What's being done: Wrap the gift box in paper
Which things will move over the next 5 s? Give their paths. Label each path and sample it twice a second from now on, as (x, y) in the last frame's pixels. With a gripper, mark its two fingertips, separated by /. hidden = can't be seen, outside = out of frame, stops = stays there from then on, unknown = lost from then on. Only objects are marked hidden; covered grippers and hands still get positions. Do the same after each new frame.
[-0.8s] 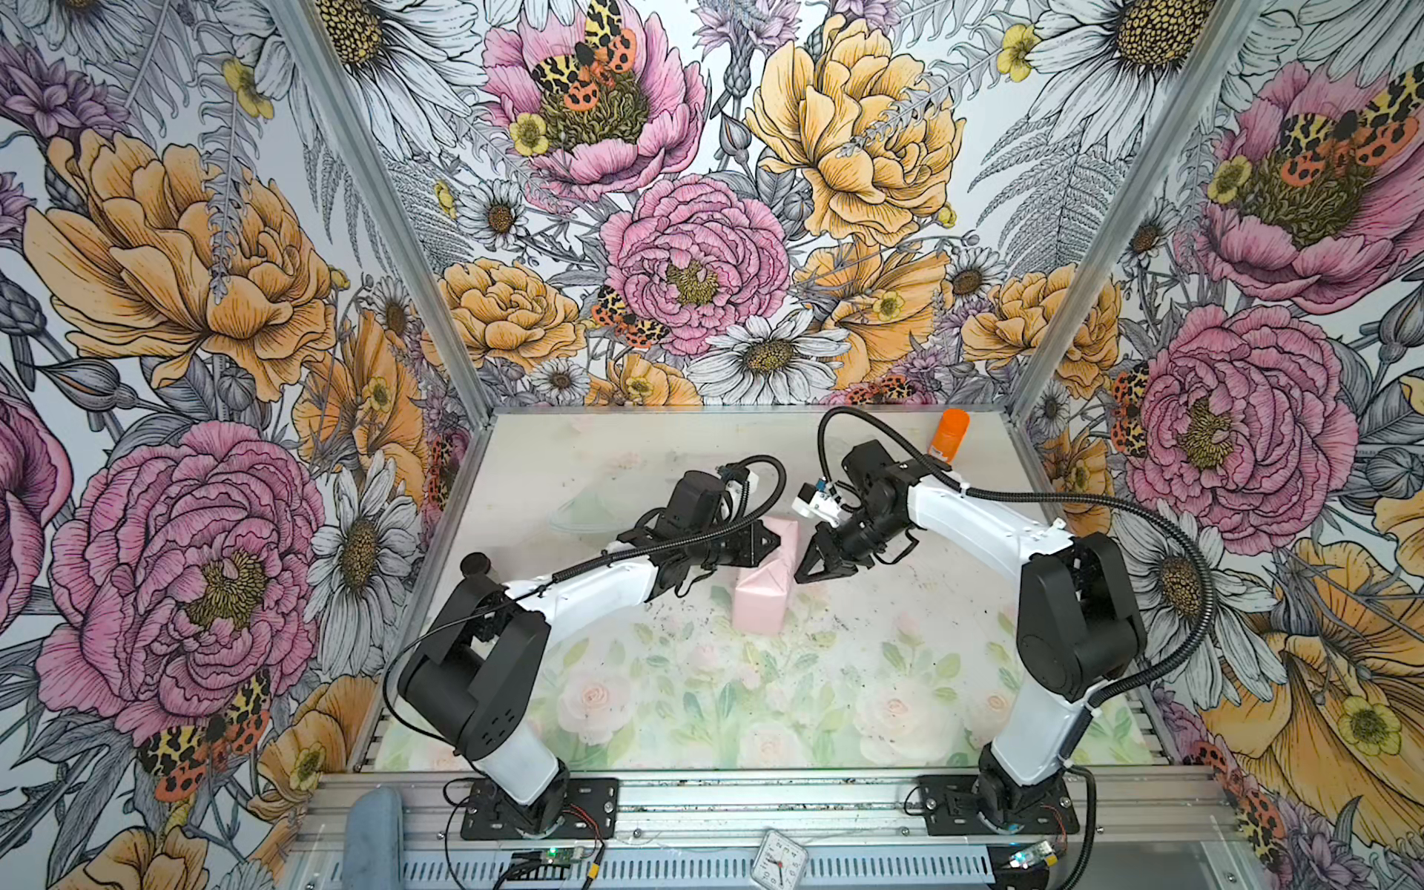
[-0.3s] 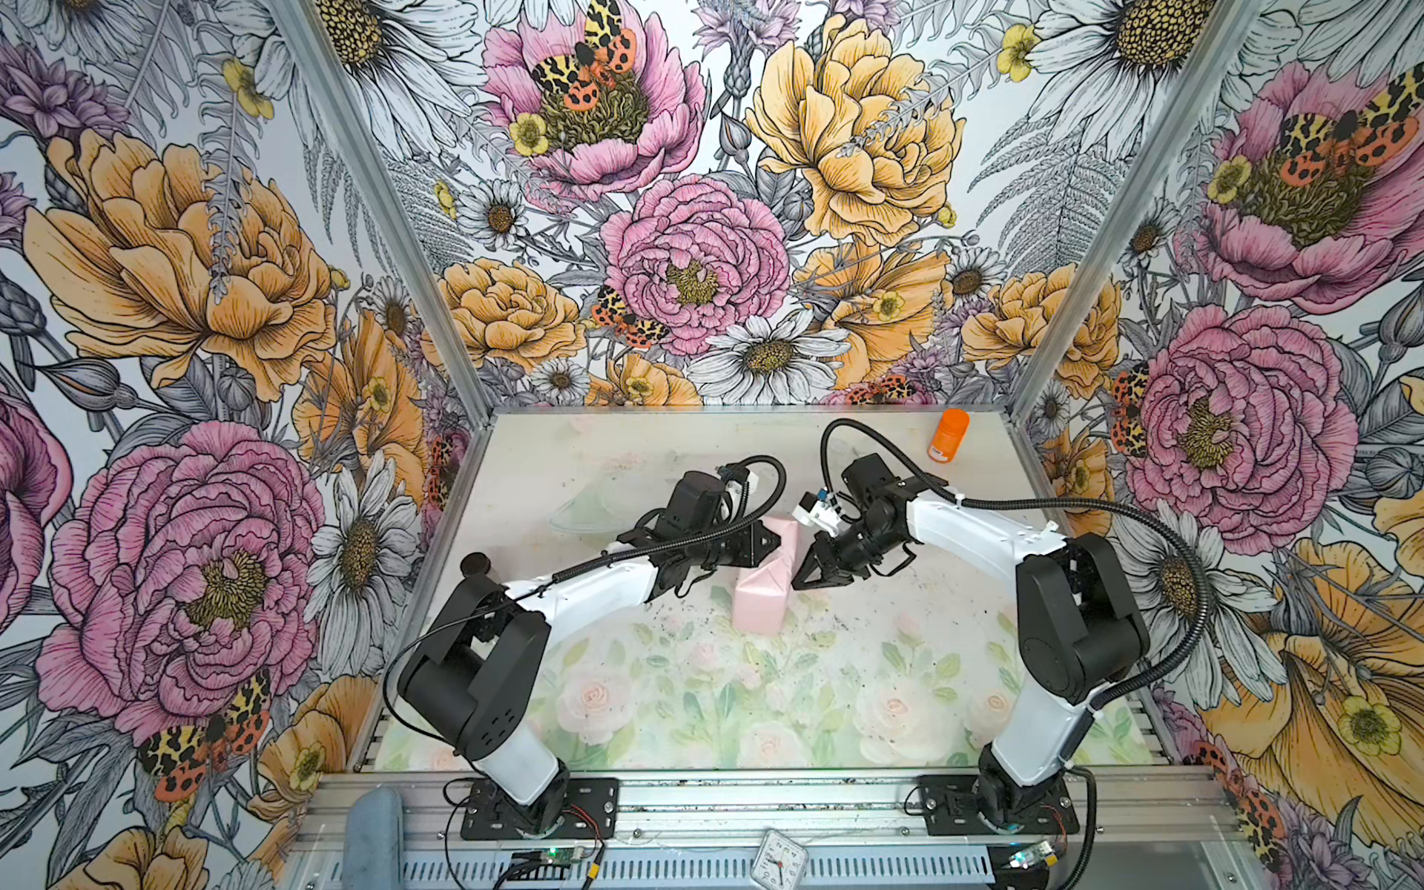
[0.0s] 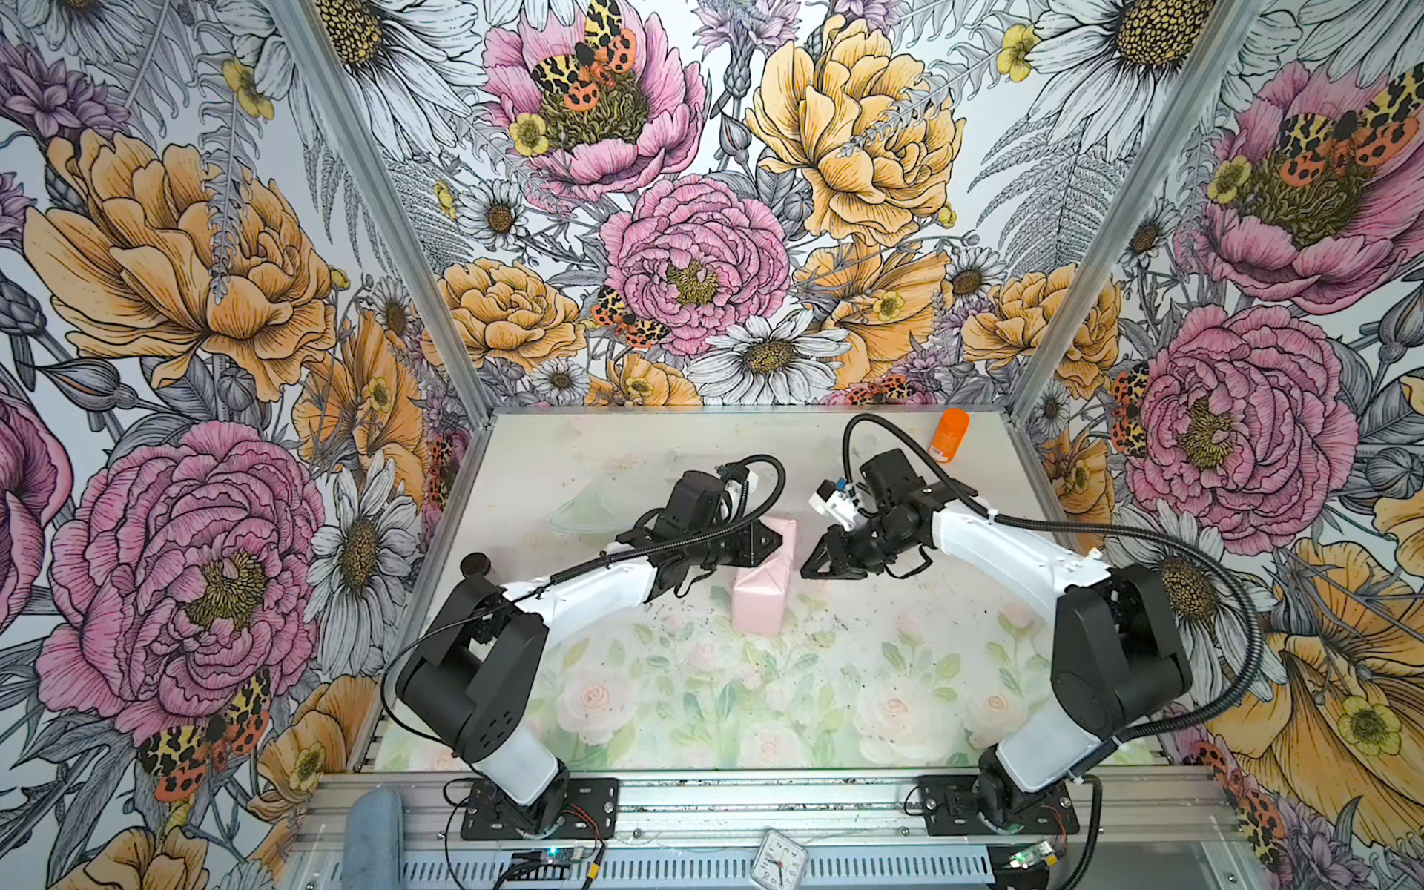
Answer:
robot's left gripper: (773, 540)/(780, 540) (776, 528)/(782, 528) (766, 542)/(769, 542) (762, 538)/(765, 538) (745, 531)/(748, 531) (741, 523)/(745, 523) (737, 536)/(741, 536) (735, 539)/(740, 539) (731, 541)/(745, 541) (737, 543)/(756, 542) (716, 546)/(734, 544)
robot's right gripper: (804, 573)/(811, 574) (808, 551)/(810, 551) (783, 553)/(783, 553) (780, 555)/(780, 555) (782, 556)/(782, 556) (769, 534)/(769, 534) (770, 554)/(771, 554) (776, 562)/(776, 562) (783, 566)/(787, 565) (813, 559)/(828, 558) (817, 562)/(833, 562)

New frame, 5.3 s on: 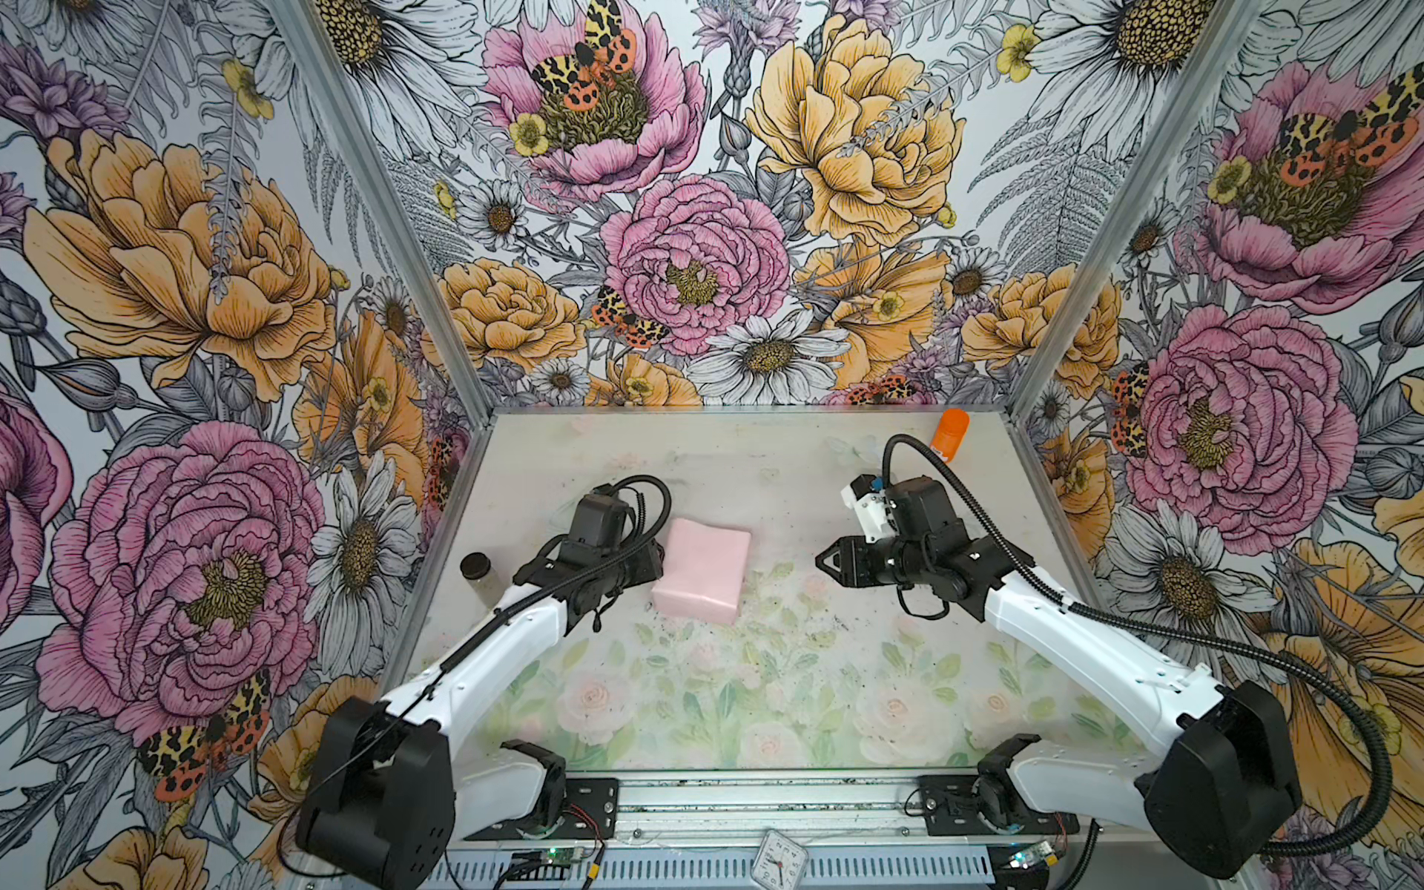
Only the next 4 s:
pink wrapped gift box: (703, 570) (672, 565) (700, 565) (757, 566) (777, 567) stops
robot's left gripper: (635, 559)/(661, 551) (611, 556)/(645, 543) (643, 560)/(674, 548) (733, 559)/(765, 555) (644, 510)/(693, 503) (521, 547)/(581, 530) (527, 545)/(585, 538) (523, 510)/(578, 503) (535, 516)/(590, 510)
robot's right gripper: (818, 560)/(835, 559) (818, 559)/(835, 558) (818, 559)/(834, 558) (819, 557)/(836, 556) (858, 524)/(907, 529) (939, 509)/(993, 525) (944, 516)/(999, 529) (928, 520)/(982, 525) (927, 520)/(981, 524)

